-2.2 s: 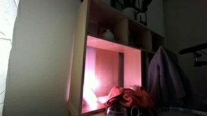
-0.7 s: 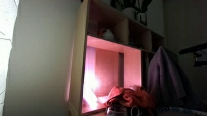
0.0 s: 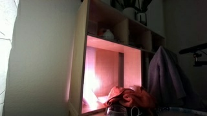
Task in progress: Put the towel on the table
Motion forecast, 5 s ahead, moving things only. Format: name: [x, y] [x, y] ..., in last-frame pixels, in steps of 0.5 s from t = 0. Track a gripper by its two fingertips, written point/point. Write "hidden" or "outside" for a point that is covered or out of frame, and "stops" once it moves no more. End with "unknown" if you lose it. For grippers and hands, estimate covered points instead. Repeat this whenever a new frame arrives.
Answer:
gripper: outside outside outside outside outside/[206, 34] outside/[206, 38] outside/[206, 38] outside/[201, 40] [206, 39]/[187, 41] [195, 43]/[177, 45] [188, 46]/[171, 49]

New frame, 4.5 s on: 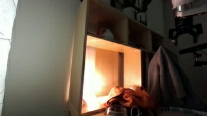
gripper: [195, 43]/[177, 46] [187, 46]/[171, 49] [182, 47]/[167, 50] [180, 48]/[166, 51] [178, 47]/[164, 50] [175, 45]/[162, 48] [174, 45]/[160, 48] [174, 46]/[160, 49] [172, 50]/[159, 54] [172, 53]/[159, 57] [172, 54]/[160, 58]

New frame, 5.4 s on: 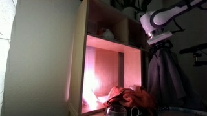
gripper: [170, 54]/[158, 58] [168, 56]/[156, 60] [168, 57]/[156, 61] [165, 59]/[158, 61] [160, 58]/[159, 58] [158, 45]/[157, 45] [161, 39]/[155, 40] [164, 48]/[152, 50] [168, 53]/[156, 57] [171, 55]/[159, 60] [171, 56]/[158, 61]

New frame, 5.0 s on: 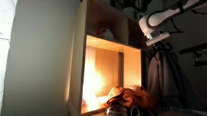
gray towel: [169, 82] [169, 82] [169, 82] [169, 82] [169, 82] [169, 81] [168, 79] [167, 77] [167, 73] [163, 74] [158, 71]
gripper: [171, 56]/[158, 61] [170, 57]/[158, 61] [169, 58]/[157, 62] [167, 59]/[158, 62] [163, 61]/[161, 61] [160, 61]/[159, 61] [155, 55]/[154, 55] [155, 48]/[154, 48] [155, 42]/[154, 42] [152, 35]/[151, 35] [149, 31]/[147, 31]

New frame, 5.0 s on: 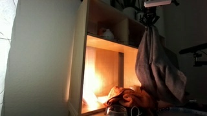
gray towel: [158, 71] [157, 71] [156, 72] [156, 75] [157, 84] [157, 89] [157, 90] [156, 96] [155, 101] stops
gripper: [149, 31]/[147, 31] [145, 28]/[144, 28] [143, 28]/[142, 28] [146, 35]/[145, 35] [150, 45]/[150, 45] [150, 53]/[149, 53] [149, 53]/[149, 53] [150, 53]/[148, 54] [152, 50]/[146, 54] stops

